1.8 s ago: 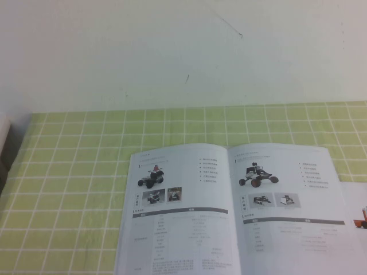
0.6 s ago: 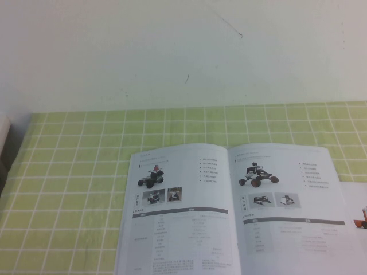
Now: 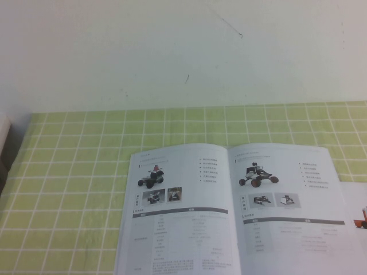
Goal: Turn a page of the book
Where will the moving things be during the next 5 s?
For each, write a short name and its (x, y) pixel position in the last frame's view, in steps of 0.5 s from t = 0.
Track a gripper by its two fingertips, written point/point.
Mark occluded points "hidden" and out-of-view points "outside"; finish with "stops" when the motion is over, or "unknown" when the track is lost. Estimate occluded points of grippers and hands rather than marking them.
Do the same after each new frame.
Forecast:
robot's left gripper: outside outside outside (15, 216)/(15, 216) (94, 184)/(94, 184) (188, 199)/(188, 199) (189, 226)/(189, 226) (188, 232)/(188, 232) stops
robot's right gripper: outside outside outside outside outside outside outside outside outside (341, 226)/(366, 225) (341, 227)/(365, 229)

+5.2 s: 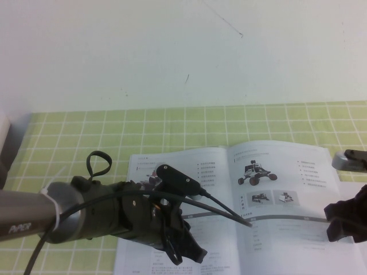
book page with rover picture and blank back: (292, 211) (292, 211) (292, 211) (292, 211) (292, 211) (283, 207) (289, 210) stops
robot's right gripper: (334, 224)/(356, 227) (334, 229)/(356, 232) (342, 230)/(365, 232) (338, 228)/(361, 230) (332, 229)/(354, 232) (314, 221)/(334, 225) (306, 217)/(324, 221) (356, 221)/(364, 221) (334, 239)/(356, 241) (332, 239)/(356, 241) (349, 244)/outside

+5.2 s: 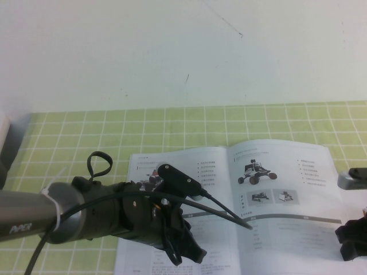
open book: (238, 215) (238, 215) (238, 215) (233, 213) (228, 210) (229, 209) (232, 210) (232, 210) (232, 210) (227, 208) (218, 205)
book page with rover picture and blank back: (291, 211) (291, 211) (291, 211) (286, 206) (278, 201) (279, 201) (287, 205) (287, 205) (287, 205) (280, 199) (267, 191)
robot's right gripper: (348, 244)/outside (345, 243)/outside (340, 241)/(362, 242) (338, 243)/(358, 244) (314, 230)/(330, 232) (302, 218)/(316, 221) (361, 224)/(361, 223) (361, 211)/(361, 211) (338, 232)/(362, 230) (326, 234)/(346, 233) (297, 216)/(313, 217)

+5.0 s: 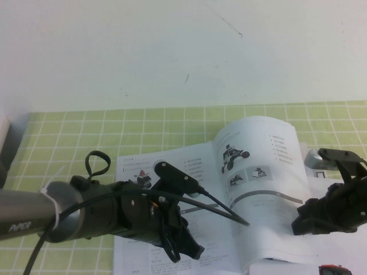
open book: (218, 205) (226, 203) (228, 204) (228, 205) (226, 204) (221, 203) (220, 202) (224, 203) (225, 203) (225, 203) (228, 206)
book page with rover picture and blank back: (267, 191) (278, 192) (282, 194) (281, 195) (278, 193) (271, 189) (269, 187) (275, 190) (276, 191) (277, 192) (281, 199)
robot's right gripper: (297, 216)/(313, 217) (295, 200)/(304, 200) (338, 209)/(342, 208) (318, 221)/(344, 218) (333, 223)/(359, 219) (320, 224)/(341, 223) (315, 217)/(319, 217) (311, 203)/(311, 203) (320, 201)/(337, 198) (331, 192)/(332, 192) (337, 225)/(337, 225)

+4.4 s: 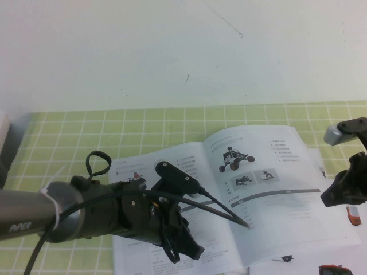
open book: (225, 203) (228, 206) (231, 209) (232, 210) (232, 210) (231, 209) (231, 209) (231, 209) (230, 209) stops
book page with rover picture and blank back: (276, 191) (280, 198) (284, 204) (287, 209) (286, 209) (285, 207) (285, 207) (284, 207) (281, 205) (278, 202) (273, 195)
robot's left gripper: (187, 228)/(187, 228) (187, 227)/(187, 227) (189, 219)/(189, 220) (194, 208)/(194, 208) (202, 219)/(202, 219) stops
robot's right gripper: (330, 191)/(332, 191) (336, 219)/(336, 219) (341, 245)/(341, 245) (343, 221)/(343, 221) (334, 212)/(347, 206) (329, 217)/(348, 213) (335, 207)/(353, 206) (330, 214)/(348, 214) (333, 220)/(351, 219) (325, 216)/(342, 218) (306, 202)/(318, 205)

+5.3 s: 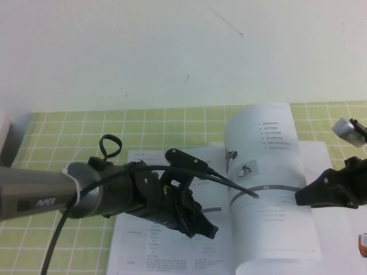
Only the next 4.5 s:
book page with rover picture and blank back: (267, 186) (254, 175) (233, 176) (209, 188) (208, 190) (213, 189) (197, 200) (170, 216) stops
robot's left gripper: (202, 219)/(202, 220) (202, 218)/(202, 219) (196, 190)/(196, 190) (147, 137)/(147, 137) (144, 139)/(144, 139) (144, 138)/(144, 138) (143, 132)/(144, 132) (140, 129)/(140, 129) (93, 155)/(93, 155) (84, 186)/(84, 186)
robot's right gripper: (303, 190)/(311, 193) (281, 167)/(283, 169) (245, 163)/(247, 164) (222, 179)/(224, 178) (198, 194)/(206, 189) (223, 153)/(225, 153) (238, 142)/(240, 139) (245, 130)/(246, 129) (301, 107)/(302, 106) (325, 154)/(325, 153)

